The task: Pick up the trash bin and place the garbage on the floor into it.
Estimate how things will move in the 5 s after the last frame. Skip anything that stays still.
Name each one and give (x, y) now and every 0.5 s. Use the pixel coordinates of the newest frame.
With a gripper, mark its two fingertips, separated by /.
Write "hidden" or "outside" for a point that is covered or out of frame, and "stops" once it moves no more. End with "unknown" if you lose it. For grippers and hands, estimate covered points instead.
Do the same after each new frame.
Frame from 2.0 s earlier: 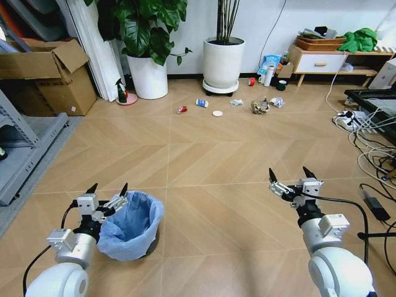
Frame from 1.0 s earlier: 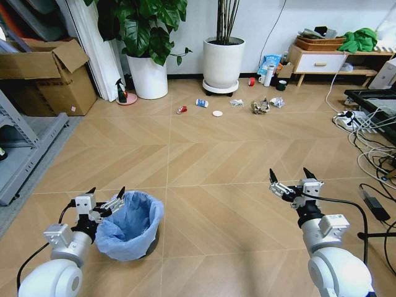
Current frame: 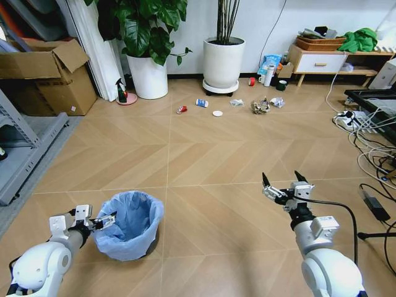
trash bin with blue liner: (129, 225) (129, 225) (129, 225) (132, 226) (134, 224) (129, 210) (124, 195) (122, 186) (124, 188) (126, 189) (128, 189)
crushed red can: (182, 110) (182, 110) (182, 110) (182, 110) (182, 110) (182, 110) (182, 110) (182, 112) (182, 117) (183, 122) (186, 128)
white round lid: (218, 113) (218, 113) (218, 113) (218, 113) (218, 113) (218, 113) (218, 113) (218, 115) (219, 120) (222, 126) (226, 132)
blue and white paper cup: (202, 103) (202, 103) (202, 103) (202, 103) (202, 103) (202, 103) (202, 103) (202, 105) (203, 109) (205, 114) (208, 119)
robot's left gripper: (93, 215)/(117, 212) (94, 217)/(117, 214) (98, 218)/(117, 216) (108, 219)/(115, 218) (113, 215)/(113, 215) (97, 188)/(97, 188) (93, 185)/(93, 185) (93, 183)/(93, 183) (96, 184)/(96, 184) (98, 184)/(98, 184) (101, 185)/(101, 185)
robot's right gripper: (296, 171)/(267, 173) (285, 174)/(258, 176) (286, 174)/(259, 176) (287, 174)/(260, 176) (291, 172)/(264, 174) (303, 169)/(275, 169) (300, 171)/(272, 172) (299, 171)/(271, 172) stops

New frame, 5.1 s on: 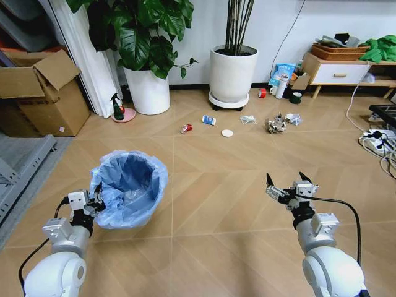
trash bin with blue liner: (129, 189) (129, 189) (130, 190) (130, 190) (131, 191) (130, 193) (128, 196) (128, 200) (131, 199) (135, 198) (136, 198)
crushed red can: (187, 129) (193, 134) (197, 146) (200, 159) (204, 176) (207, 196) (210, 210) stops
white round lid: (227, 133) (236, 140) (243, 151) (250, 165) (258, 184) (267, 204) (273, 219) stops
blue and white paper cup: (209, 120) (216, 126) (221, 136) (226, 147) (232, 162) (237, 179) (242, 191) stops
robot's left gripper: (101, 185)/(101, 185) (102, 185)/(102, 185) (102, 184)/(102, 184) (102, 185)/(103, 185) (104, 186)/(104, 186) (104, 188)/(104, 188) (100, 193)/(100, 193) (100, 196)/(101, 196) (107, 195)/(107, 195) (112, 193)/(112, 193) (109, 190)/(109, 190)
robot's right gripper: (298, 173)/(269, 175) (298, 174)/(269, 175) (299, 174)/(270, 175) (298, 174)/(270, 176) (298, 175)/(269, 176) (297, 175)/(269, 177) (285, 180)/(259, 182) (257, 196)/(236, 197) (228, 204)/(210, 200) stops

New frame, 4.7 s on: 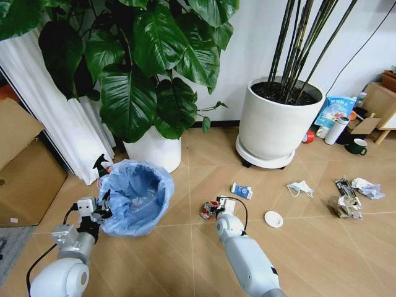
trash bin with blue liner: (136, 198) (136, 198) (136, 197) (136, 197) (135, 197) (139, 199) (151, 198) (162, 198) stops
crushed red can: (210, 210) (210, 210) (210, 210) (209, 209) (207, 207) (201, 197) (190, 181) (180, 164) (169, 175) (170, 190) (171, 206)
robot's left gripper: (110, 192)/(110, 192) (109, 191)/(110, 191) (111, 191)/(111, 191) (110, 191)/(111, 191) (110, 192)/(110, 192) (112, 194)/(112, 194) (137, 191)/(137, 191) (143, 188)/(143, 188) (142, 185)/(142, 185) (142, 184)/(142, 184) (139, 187)/(139, 187)
robot's right gripper: (225, 206)/(208, 202) (224, 206)/(207, 203) (222, 208)/(206, 205) (219, 206)/(210, 205) (217, 207)/(211, 207) (210, 188)/(203, 187) (220, 152)/(213, 151) (188, 151)/(180, 152) (174, 164)/(163, 170) (181, 161)/(161, 170) (231, 151)/(212, 153)

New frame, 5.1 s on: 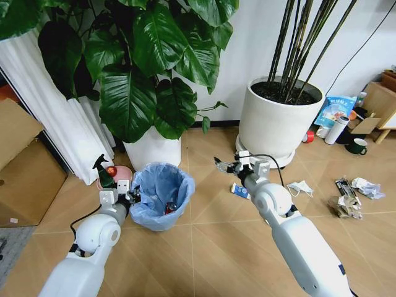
trash bin with blue liner: (162, 197) (162, 202) (161, 206) (161, 207) (162, 208) (162, 208) (163, 208) (162, 207) stops
crushed red can: (171, 209) (170, 214) (170, 218) (171, 220) (171, 220) (172, 221) (172, 221) (172, 220) (172, 219) stops
white round lid: (273, 219) (273, 219) (270, 219) (262, 220) (250, 220) (238, 220) (238, 231) (238, 236) stops
blue and white paper cup: (242, 191) (242, 191) (239, 191) (232, 191) (220, 192) (210, 192) (209, 201) (209, 204) stops
robot's left gripper: (139, 187)/(139, 187) (139, 194)/(140, 194) (138, 196)/(139, 196) (138, 197)/(138, 197) (140, 197)/(140, 197) (140, 198)/(140, 198) (140, 198)/(140, 198) (140, 197)/(140, 197) (137, 197)/(137, 197) (138, 196)/(138, 196) (141, 195)/(141, 195)
robot's right gripper: (235, 155)/(216, 157) (250, 166)/(231, 168) (249, 171)/(230, 173) (247, 172)/(228, 174) (250, 175)/(231, 177) (252, 176)/(233, 179) (250, 178)/(231, 181) (263, 203)/(245, 208) (266, 223)/(250, 232) (254, 226)/(238, 233) (258, 226)/(242, 233)

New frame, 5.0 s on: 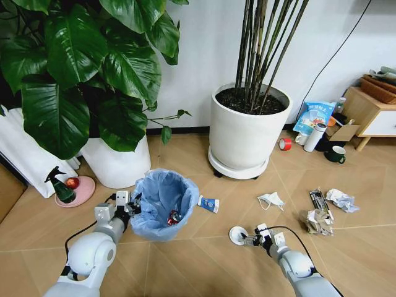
trash bin with blue liner: (164, 204) (165, 204) (164, 204) (161, 202) (161, 200) (162, 194) (162, 190) (161, 189) (159, 189) stops
crushed red can: (174, 217) (175, 217) (174, 216) (172, 215) (170, 214) (170, 208) (170, 204) (169, 203) (167, 203) stops
white round lid: (238, 236) (240, 235) (242, 234) (240, 218) (226, 182) (191, 159) (168, 163) (165, 181) (168, 194) stops
robot's left gripper: (141, 195)/(141, 195) (142, 195)/(143, 195) (141, 194)/(141, 194) (139, 193)/(139, 193) (140, 191)/(140, 191) (146, 185)/(146, 185) (142, 180)/(142, 180) (142, 178)/(142, 178) (137, 179)/(137, 179) stops
robot's right gripper: (258, 226)/(242, 233) (252, 230)/(243, 234) (246, 232)/(246, 232) (245, 216)/(245, 216) (234, 174)/(234, 174) (188, 146)/(188, 146) (172, 159)/(172, 159) (172, 162)/(163, 168) (207, 155)/(190, 161) (219, 184)/(205, 190) (211, 195)/(197, 202)

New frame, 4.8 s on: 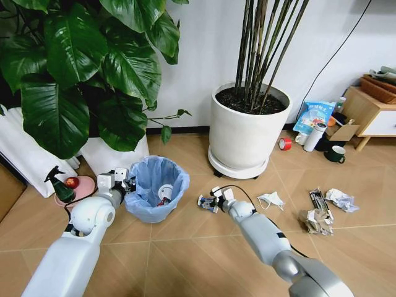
trash bin with blue liner: (157, 189) (157, 189) (157, 189) (157, 190) (157, 191) (159, 192) (164, 191) (163, 190) (161, 189) (158, 187) (156, 193)
white round lid: (166, 192) (166, 192) (166, 192) (166, 193) (166, 194) (169, 195) (174, 196) (174, 195) (172, 194) (171, 193) (169, 198)
blue and white paper cup: (209, 204) (209, 204) (209, 200) (210, 194) (211, 188) (198, 170) (176, 145) (167, 156) (160, 176) (153, 197) (151, 202)
robot's left gripper: (135, 178)/(135, 178) (135, 178)/(135, 178) (135, 178)/(135, 178) (135, 178)/(135, 178) (135, 179)/(135, 179) (134, 182)/(135, 182) (142, 182)/(142, 182) (147, 177)/(147, 177) (146, 176)/(146, 176) (137, 179)/(137, 179) (133, 187)/(133, 187)
robot's right gripper: (215, 192)/(201, 200) (211, 196)/(198, 203) (212, 200)/(201, 205) (210, 202)/(207, 204) (212, 196)/(212, 197) (204, 161)/(204, 161) (180, 135)/(180, 135) (162, 158)/(160, 159) (168, 154)/(155, 160) (210, 145)/(191, 150) (250, 165)/(230, 170)

